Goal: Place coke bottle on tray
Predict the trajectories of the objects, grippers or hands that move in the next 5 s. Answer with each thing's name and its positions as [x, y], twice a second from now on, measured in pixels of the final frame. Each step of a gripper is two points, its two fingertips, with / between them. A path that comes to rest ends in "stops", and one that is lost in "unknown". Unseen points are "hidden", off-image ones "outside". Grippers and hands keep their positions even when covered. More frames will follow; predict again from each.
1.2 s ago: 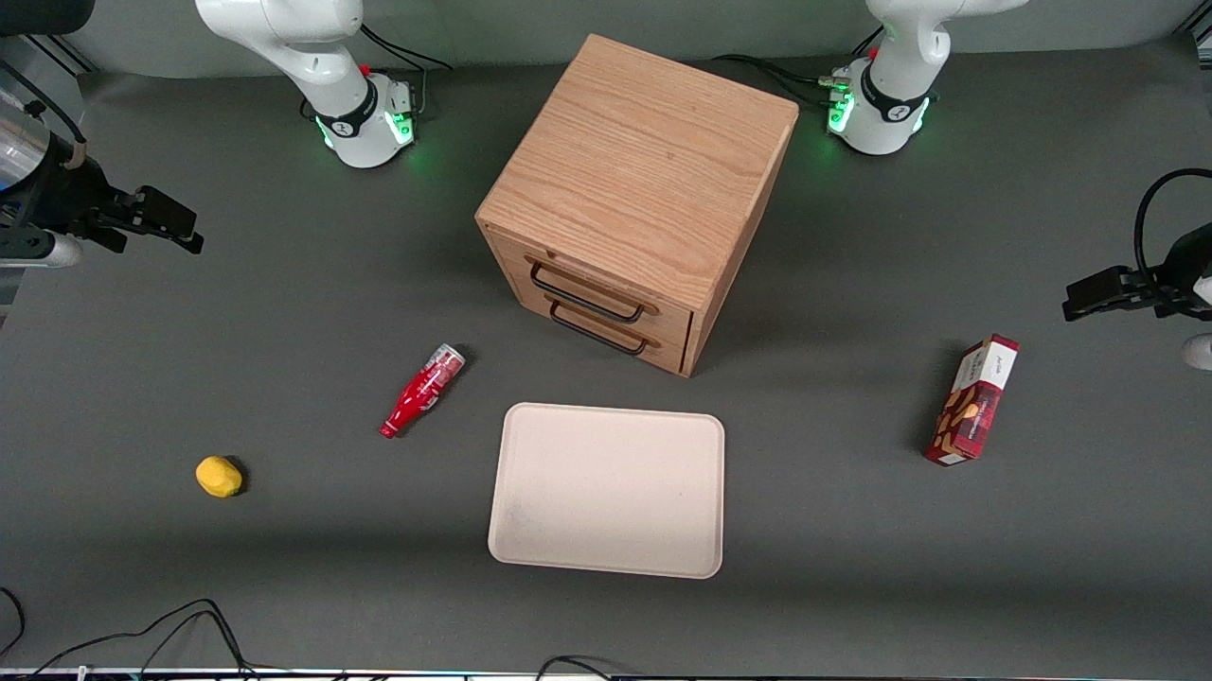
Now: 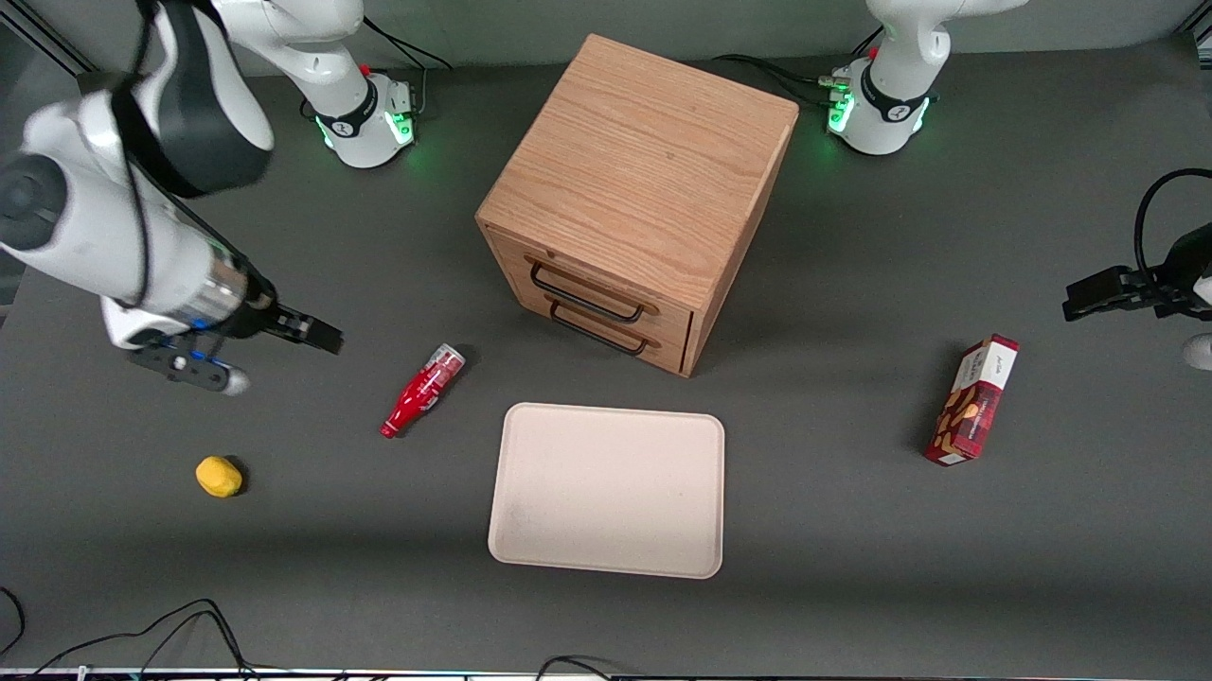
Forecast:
red coke bottle: [424, 390] [424, 390] [424, 390] [424, 390] [418, 391] [390, 403] [362, 414] [408, 441] [455, 469] [502, 496] [521, 499]
left gripper: [343, 337]/[339, 352] [391, 362]/[385, 376] [434, 386]/[426, 399] [445, 393]/[434, 408] [436, 393]/[426, 408] [412, 403]/[401, 418] [388, 412]/[375, 428] [433, 434]/[424, 448] [478, 455]/[472, 469] [523, 477]/[521, 490] [541, 479]/[539, 492]

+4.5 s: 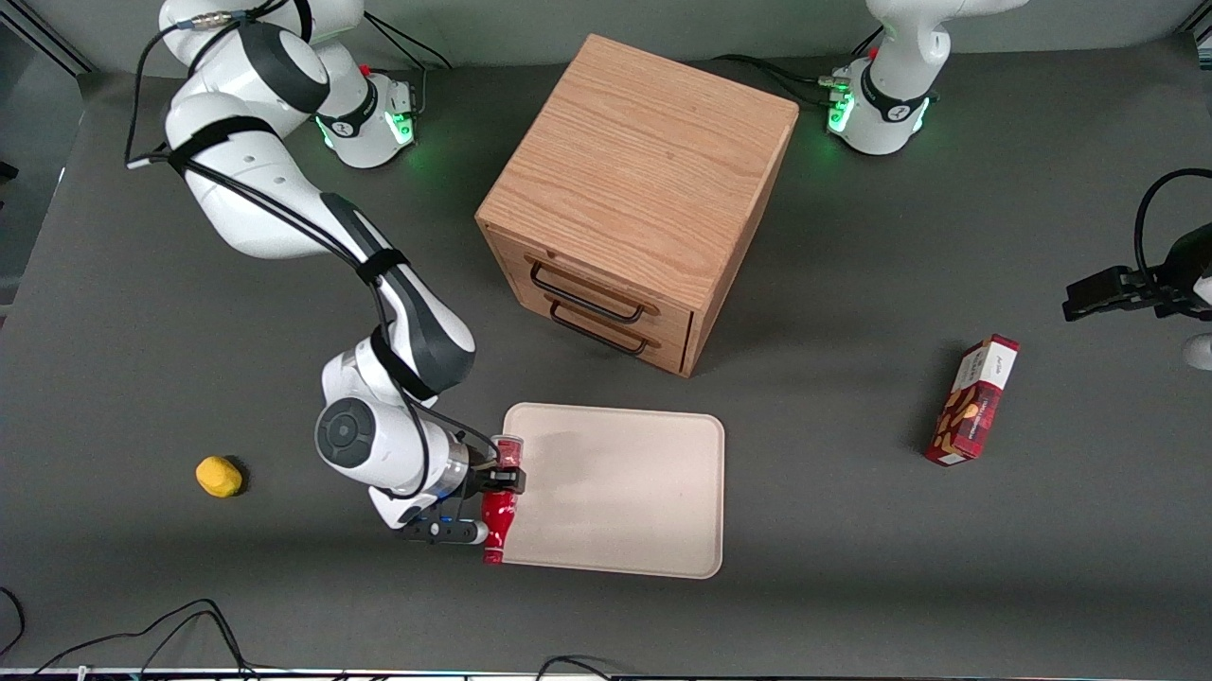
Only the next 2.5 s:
red coke bottle: [502, 496] [521, 499] [539, 501] stops
left gripper: [523, 477]/[521, 490] [541, 479]/[539, 492] [555, 481]/[553, 494] [543, 482]/[541, 498] [432, 434]/[430, 451] [282, 367]/[278, 383]

